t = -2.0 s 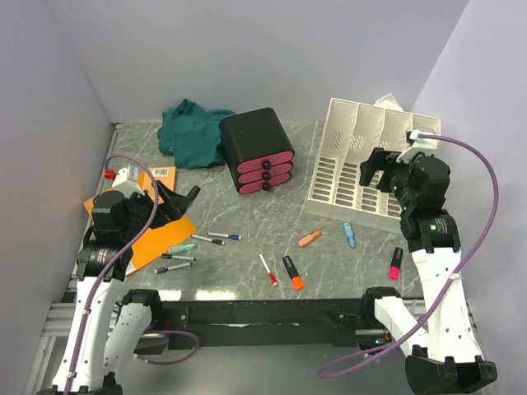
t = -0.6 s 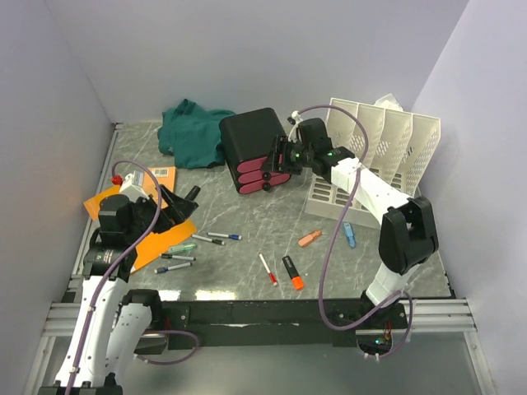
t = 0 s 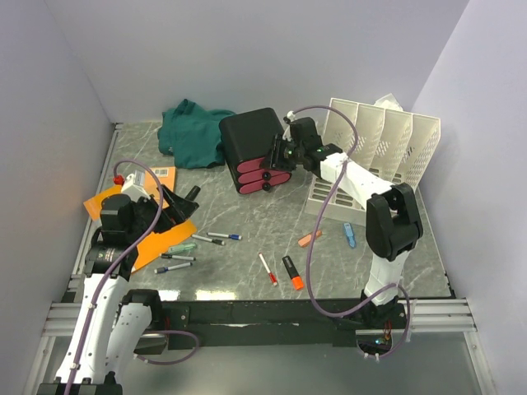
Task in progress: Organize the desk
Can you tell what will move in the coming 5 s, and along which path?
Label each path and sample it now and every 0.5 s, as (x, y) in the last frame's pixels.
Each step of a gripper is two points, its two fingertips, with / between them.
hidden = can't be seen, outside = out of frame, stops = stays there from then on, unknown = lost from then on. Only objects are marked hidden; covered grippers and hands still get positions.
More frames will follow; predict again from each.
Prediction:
pink drawer with black knob: (265, 161) (268, 172) (271, 177) stops
robot's left gripper: (177, 213)/(196, 204) (180, 215)/(198, 206) (183, 216)/(201, 208) (185, 219)/(203, 211) (220, 241)/(243, 240) (250, 270)/(274, 266) (259, 269)/(276, 263) (264, 269)/(272, 266) (260, 268)/(260, 268) (263, 227)/(263, 227) (265, 175)/(266, 175)
robot's right gripper: (261, 166)/(268, 167) (271, 187)/(279, 188) (272, 195)/(288, 193) (282, 207)/(296, 189) (312, 232)/(324, 210) (325, 229)/(344, 211) (331, 224)/(351, 210) (332, 223)/(352, 209) (333, 223)/(354, 208) stops

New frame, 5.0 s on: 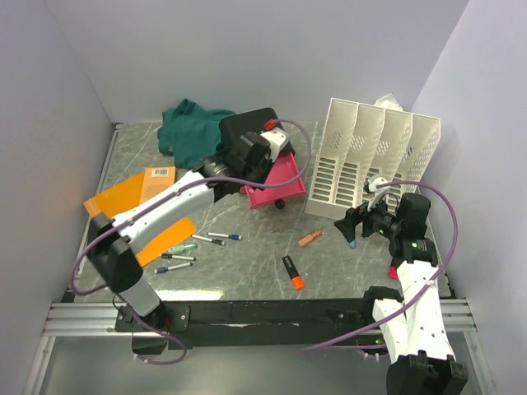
blue-capped white marker: (225, 235) (225, 235) (225, 235) (225, 235) (225, 235) (224, 236) (220, 228) (212, 207) hidden hidden (273, 191)
robot's left gripper: (264, 175)/(264, 176) (265, 164)/(285, 179) (195, 181)/(225, 188) (156, 205)/(186, 202) (150, 206)/(180, 201) (149, 206)/(180, 201) (150, 206)/(180, 201) (160, 212)/(185, 207) (196, 242)/(215, 230) (199, 261)/(211, 238) (204, 259)/(217, 236)
robot's right gripper: (335, 221)/(356, 208) (334, 224)/(354, 209) (297, 231)/(304, 203) (233, 240)/(237, 215) (225, 241)/(228, 225) (230, 240)/(231, 235) (228, 233)/(228, 233) (234, 190)/(234, 190) (281, 174)/(281, 174) (273, 171)/(274, 160) (285, 194)/(295, 167)

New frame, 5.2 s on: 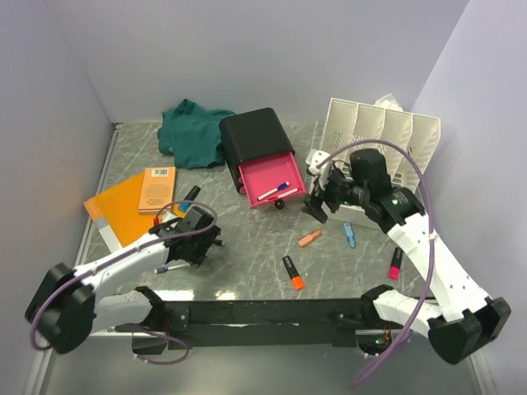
black-capped white marker: (208, 239) (208, 239) (210, 238) (213, 222) (227, 205) (250, 198) (272, 191) stops
robot's left gripper: (205, 255)/(217, 233) (207, 242)/(216, 230) (211, 240)/(213, 237) (212, 223)/(213, 222) (240, 180)/(241, 181) (261, 169)/(264, 171) (254, 166)/(265, 171) (190, 207)/(213, 200) (182, 242)/(189, 231) (179, 251)/(181, 247) (178, 258)/(181, 252)
robot's right gripper: (301, 208)/(312, 183) (312, 235)/(325, 211) (318, 229)/(332, 208) (322, 226)/(337, 206) stops

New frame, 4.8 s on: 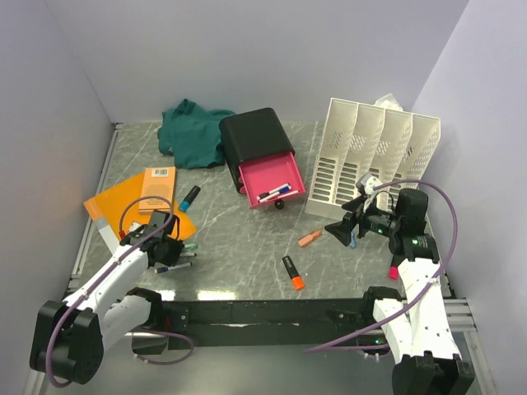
black-capped white marker: (179, 254) (179, 254) (181, 253) (183, 255) (195, 229) (240, 168) (266, 181) (278, 190) stops
robot's left gripper: (178, 257)/(181, 252) (179, 258)/(183, 250) (184, 258)/(187, 252) (187, 259)/(188, 257) (196, 237)/(197, 235) (242, 174)/(243, 174) (267, 179)/(273, 183) (252, 169)/(269, 179) (170, 193)/(199, 194) (126, 208)/(155, 198) (118, 212)/(145, 200)
robot's right gripper: (326, 225)/(342, 206) (326, 225)/(342, 206) (326, 225)/(342, 206) (326, 225)/(342, 206) (326, 225)/(342, 206) (326, 225)/(343, 206) (326, 225)/(343, 206) (326, 229)/(341, 208) (274, 249)/(274, 220) (196, 275)/(194, 250) (185, 277)/(186, 257)

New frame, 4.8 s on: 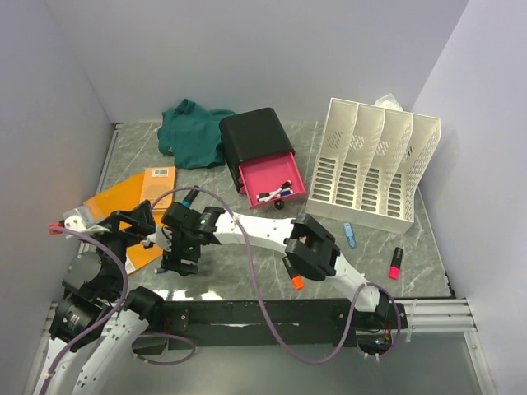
blue-capped white marker: (174, 267) (173, 266) (190, 270) hidden hidden hidden (277, 180) stops
translucent green highlighter: hidden hidden hidden (189, 243) (189, 243) (189, 243) (189, 243) (189, 243) (189, 243) (189, 245) (197, 234)
robot's left gripper: (119, 211)/(146, 199) (115, 213)/(142, 201) (114, 214)/(141, 202) (116, 214)/(143, 201) (132, 210)/(160, 200) (150, 212)/(176, 203) (184, 243)/(197, 222) (184, 263)/(192, 240) (183, 251)/(191, 233) (187, 249)/(191, 242) (195, 240)/(199, 234)
robot's right gripper: (183, 276)/(183, 254) (186, 270)/(186, 261) (199, 268)/(199, 267) (241, 233)/(241, 233) (290, 171)/(290, 170) (286, 174)/(287, 166) (284, 182)/(293, 157) (306, 218)/(319, 197) (316, 224)/(330, 204) (319, 222)/(333, 203) (323, 219)/(339, 201)

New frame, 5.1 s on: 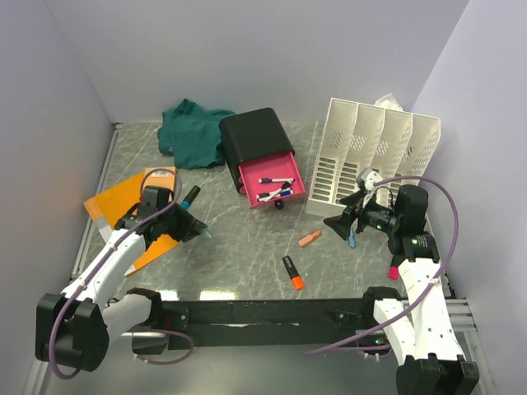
pink drawer with black knob: (273, 180) (273, 180) (273, 180) (273, 180) (273, 180) (273, 180) (273, 180) (262, 165) (263, 152) stops
translucent green highlighter: (201, 229) (207, 217) (203, 235) (201, 242) stops
robot's left gripper: (201, 231)/(204, 226) (207, 220)/(211, 216) (197, 242)/(202, 237) (192, 245)/(207, 233) (188, 224)/(209, 213) (181, 210)/(203, 204) (183, 211)/(204, 205) (188, 213)/(208, 207) (194, 216)/(214, 205) (228, 210)/(252, 202) (263, 179)/(284, 172)
robot's right gripper: (324, 219)/(340, 200) (325, 218)/(340, 200) (325, 219)/(340, 201) (330, 223)/(347, 205) (325, 241)/(333, 217) (287, 211)/(287, 211) (288, 204)/(288, 204) (271, 166)/(271, 165) (262, 150)/(266, 146) (293, 170)/(304, 152) (320, 197)/(334, 184)

